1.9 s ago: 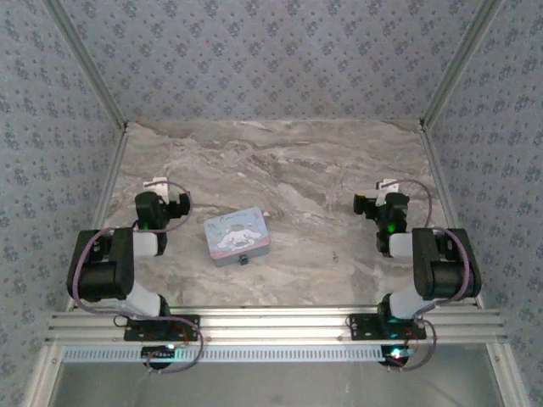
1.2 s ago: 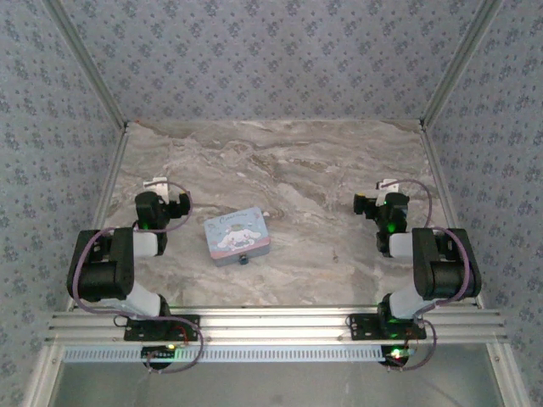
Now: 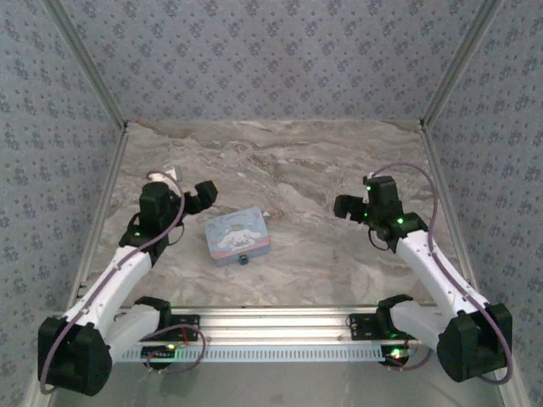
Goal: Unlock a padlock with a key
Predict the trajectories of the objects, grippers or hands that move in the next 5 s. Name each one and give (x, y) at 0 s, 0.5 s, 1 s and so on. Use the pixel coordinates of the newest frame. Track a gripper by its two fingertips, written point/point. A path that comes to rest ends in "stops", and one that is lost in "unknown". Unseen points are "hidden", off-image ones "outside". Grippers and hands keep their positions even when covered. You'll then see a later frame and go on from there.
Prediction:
small metal key: (335, 256) hidden hidden hidden hidden hidden hidden hidden (271, 194) (269, 195) (267, 197)
robot's left gripper: (185, 191)/(210, 183) (207, 202)/(231, 196) (207, 202)/(231, 196) (207, 202)/(231, 196) (207, 202)/(231, 196) (207, 201)/(232, 195) (226, 192)/(242, 180) (257, 195)/(262, 174) (270, 197)/(271, 176) (271, 192)/(270, 180) (270, 191)/(270, 181)
robot's right gripper: (341, 202)/(370, 206) (331, 245)/(349, 246) (330, 257)/(342, 258) (334, 259)/(341, 259) (334, 258)/(337, 258) (331, 253)/(332, 253) (316, 224)/(316, 224) (289, 193)/(290, 194) (266, 192)/(267, 192) stops

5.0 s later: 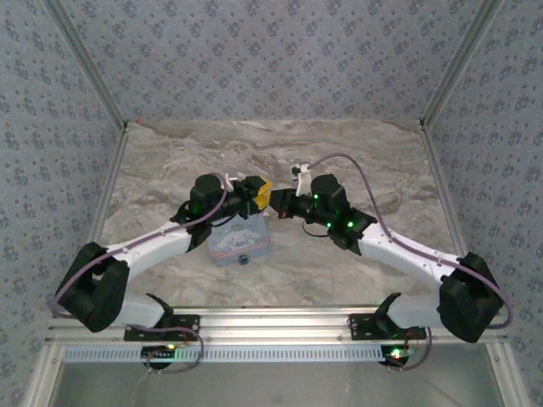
small metal key: (267, 197) (267, 197) (269, 196) (266, 185) (264, 176) (263, 178) (267, 187) (275, 195) (286, 201) (292, 201) (305, 203)
light blue cartoon tin box: (238, 236) (238, 236) (238, 236) (238, 236) (238, 236) (238, 236) (238, 236) (238, 236) (238, 236) (242, 232) (260, 214)
small blue padlock: (243, 259) (243, 259) (243, 259) (243, 259) (243, 259) (243, 259) (243, 259) (243, 259) (243, 259) (245, 256) (254, 238)
robot's left gripper: (270, 191)/(270, 181) (270, 189)/(270, 185) (268, 186)/(268, 186) (259, 170)/(259, 170) (260, 168)/(260, 168) (260, 168)/(260, 168) (255, 172)/(258, 170) (217, 210)/(244, 207) (212, 224)/(241, 225) (221, 218)/(249, 220) (248, 195)/(272, 202)
robot's right gripper: (266, 193)/(267, 193) (268, 193)/(268, 193) (271, 198)/(273, 198) (276, 191)/(282, 190) (262, 188)/(267, 186) (259, 186)/(261, 186) (264, 189)/(264, 189) (285, 198)/(286, 198) (291, 204)/(292, 204) (294, 204)/(294, 204) (308, 205)/(309, 204)

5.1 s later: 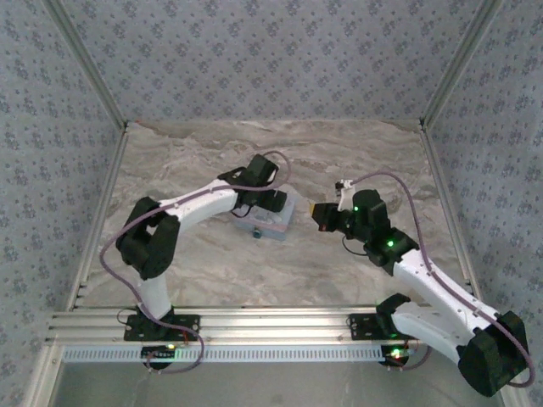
small metal key: (308, 203) (304, 208) (289, 203) (279, 197) (279, 198) (279, 199) (279, 199) (279, 199) (279, 199) (282, 200) (284, 209)
light blue cartoon tin box: (264, 210) (272, 207) (275, 206) (274, 205) (274, 205) (275, 205) (276, 204) (276, 203) (276, 203) (278, 204) (280, 205)
small blue padlock: (256, 233) (262, 227) (264, 225) (264, 225) (264, 225) (264, 224) (265, 222) hidden hidden hidden hidden
robot's left gripper: (254, 190)/(278, 199) (269, 179)/(292, 191) (232, 191)/(258, 201) (236, 213)/(259, 223) (250, 219)/(266, 228) (258, 221)/(271, 228) (262, 222)/(272, 227) (264, 222)/(273, 226) (265, 222)/(272, 225) stops
robot's right gripper: (311, 206)/(312, 206) (312, 211)/(313, 211) (290, 207)/(291, 207) (280, 198)/(280, 198) (282, 201)/(282, 201) (281, 201)/(282, 201) (281, 201)/(282, 201) (281, 201)/(282, 201) (281, 201)/(282, 201) (282, 201)/(283, 201) (291, 216)/(291, 216)

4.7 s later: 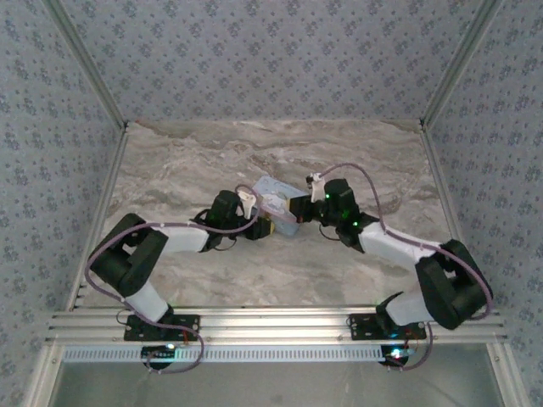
small metal key: (284, 200) (283, 214) (283, 229) (283, 228) (283, 226) stops
robot's right gripper: (287, 200)/(288, 200) (289, 230)/(289, 229) (283, 239)/(284, 239) (283, 234)/(284, 233) (283, 231)/(283, 231) stops

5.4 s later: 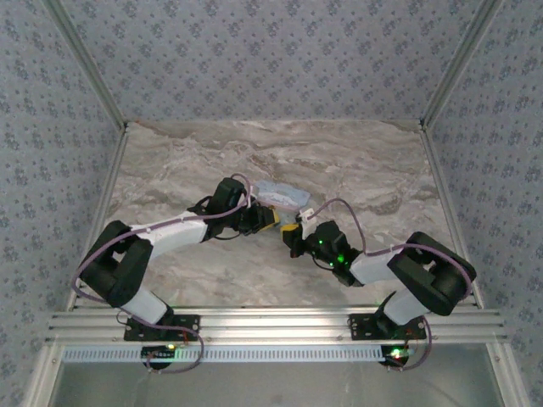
small metal key: (281, 223) (281, 222) (277, 218) (275, 217) (277, 222) (278, 226) (275, 227) (273, 228) (270, 227) stops
robot's left gripper: (273, 221)/(276, 219) (273, 221)/(277, 219) (272, 217)/(275, 215) (272, 214)/(275, 212) (275, 223)/(282, 219) (262, 225)/(273, 217) (264, 225)/(271, 216) (267, 227)/(274, 219) (270, 226)/(274, 220) (267, 222)/(273, 215) (269, 218)/(271, 216)
robot's right gripper: (280, 228)/(281, 228) (281, 226)/(282, 226) (277, 220)/(277, 220) (277, 217)/(278, 217) (282, 226)/(282, 226) (281, 230)/(282, 230) (276, 229)/(277, 229) (273, 229)/(273, 229) stops

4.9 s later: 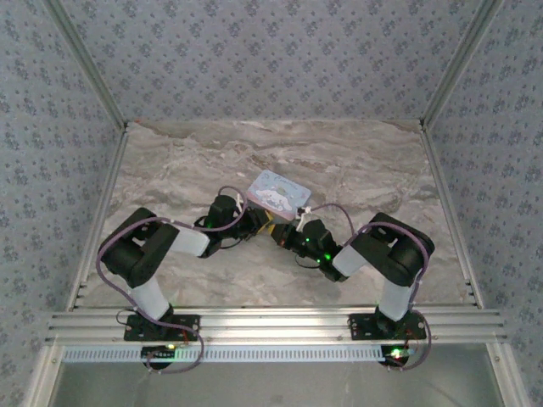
robot's left gripper: (269, 219)/(271, 216) (270, 219)/(271, 218) (269, 215)/(270, 214) (270, 218)/(271, 217) (270, 218)/(271, 216) (270, 217)/(271, 215) (270, 215)/(271, 213) (271, 212)/(272, 211) (271, 211)/(272, 210) (268, 217)/(272, 212) (253, 215)/(262, 204)
robot's right gripper: (269, 227)/(270, 228) (274, 227)/(280, 230) (277, 225)/(292, 217) (279, 241)/(286, 223) (272, 234)/(276, 224) (273, 228)/(275, 224) (274, 224)/(274, 224) (275, 222)/(275, 221) (275, 222)/(276, 221) (279, 223)/(279, 223) (280, 230)/(281, 230)

